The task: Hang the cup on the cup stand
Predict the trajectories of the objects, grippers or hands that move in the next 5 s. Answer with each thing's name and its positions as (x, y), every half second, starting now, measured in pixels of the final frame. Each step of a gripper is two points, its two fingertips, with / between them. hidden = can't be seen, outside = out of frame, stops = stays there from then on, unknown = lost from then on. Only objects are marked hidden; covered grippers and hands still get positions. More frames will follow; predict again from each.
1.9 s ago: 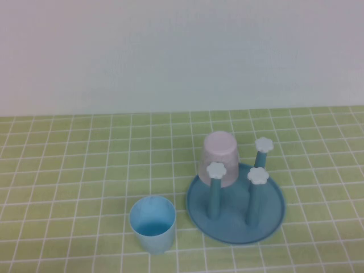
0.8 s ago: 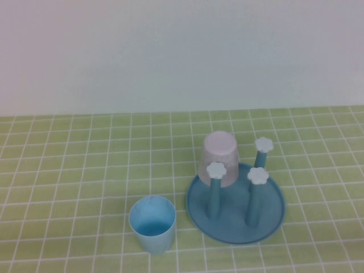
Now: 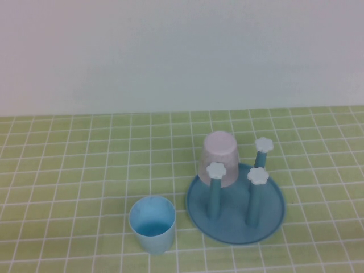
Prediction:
light blue cup: (153, 224) (153, 224) (153, 224) (153, 224) (153, 224) (153, 224) (151, 221) (165, 177) (288, 179) (344, 174) (356, 165)
robot's left gripper: outside outside outside (37, 179)/(62, 180) (110, 185)/(134, 193) (136, 192)/(152, 197) (144, 207)/(145, 207) (153, 163)/(154, 163) (284, 155)/(285, 155) (348, 153)/(349, 153) (354, 150)/(354, 150)

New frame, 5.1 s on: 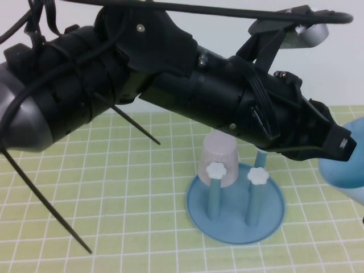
light blue cup: (358, 163) (357, 163) (357, 163) (357, 163) (357, 163) (357, 162) (358, 146) (354, 86) (335, 53) (312, 63) hidden
robot's left gripper: (354, 150)/(354, 150) (355, 149)/(355, 149) (310, 127)/(342, 136) (359, 139)/outside outside outside outside outside outside (341, 57)/(342, 57) outside
robot's right gripper: outside outside outside (363, 215)/outside (362, 214)/outside (362, 211)/outside (358, 200)/outside outside outside outside outside

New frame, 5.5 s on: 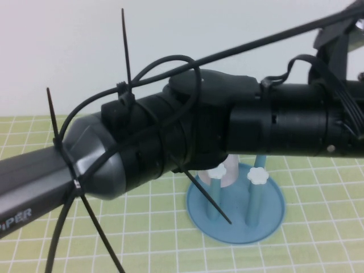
robot's left gripper: outside outside outside outside outside outside outside outside outside outside (335, 151)/(336, 151)

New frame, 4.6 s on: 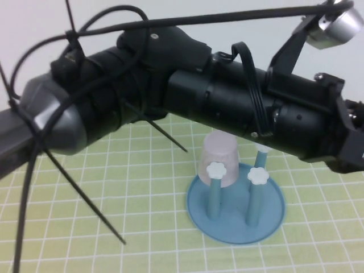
light blue cup: hidden hidden hidden hidden (301, 100) (282, 113) (263, 126) (250, 135) (252, 145) (257, 158) (257, 158)
pink cup: (219, 159) (219, 159) (219, 159) (219, 159) (218, 158) (216, 157) (213, 155) stops
robot's left gripper: outside (305, 141)/(305, 141) (140, 118)/(140, 118) (84, 159)/(84, 159) (86, 159)/(86, 159) (84, 160)/(84, 160) (85, 159)/(85, 159) (74, 146)/(75, 146) outside outside outside
robot's right gripper: outside outside outside (326, 87)/(349, 68) (280, 92)/(291, 69) (242, 113)/(247, 89) (242, 117)/(249, 94) (238, 137)/(243, 118) (237, 141)/(244, 117) (240, 121)/(248, 94) (274, 17)/(274, 16)

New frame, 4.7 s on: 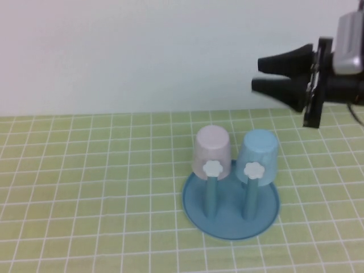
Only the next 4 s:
robot's right gripper: (249, 83)/(254, 66) outside outside outside outside outside outside outside outside

